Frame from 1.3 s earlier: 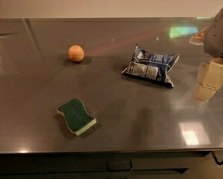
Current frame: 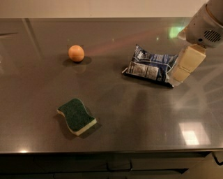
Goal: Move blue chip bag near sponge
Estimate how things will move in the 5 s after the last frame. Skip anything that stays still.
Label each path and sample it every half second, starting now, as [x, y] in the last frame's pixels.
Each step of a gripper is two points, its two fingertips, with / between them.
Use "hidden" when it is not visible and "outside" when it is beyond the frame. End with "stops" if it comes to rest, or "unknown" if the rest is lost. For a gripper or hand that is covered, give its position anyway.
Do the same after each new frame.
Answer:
blue chip bag: [152, 67] [152, 67] [152, 67] [152, 67] [151, 67] [151, 68] [149, 67] [147, 66] [138, 68] [125, 73] [113, 77]
robot gripper: [173, 84]/[179, 36] [165, 79]/[172, 34] [161, 78]/[167, 37] [159, 79]/[163, 42] [156, 78]/[159, 49] [153, 76]/[155, 55] [151, 73]/[152, 59] [150, 69]/[150, 60] [142, 70]/[142, 63] [130, 75]/[131, 67] [119, 79]/[119, 71]

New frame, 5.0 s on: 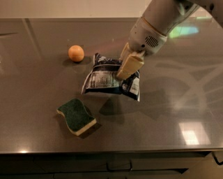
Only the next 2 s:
blue chip bag: [113, 77] [108, 82] [103, 87] [103, 88] [104, 92]
robot gripper: [119, 79]/[119, 71] [114, 84]/[114, 75] [109, 89]/[109, 80] [108, 92]/[108, 77] [109, 100]/[107, 66]

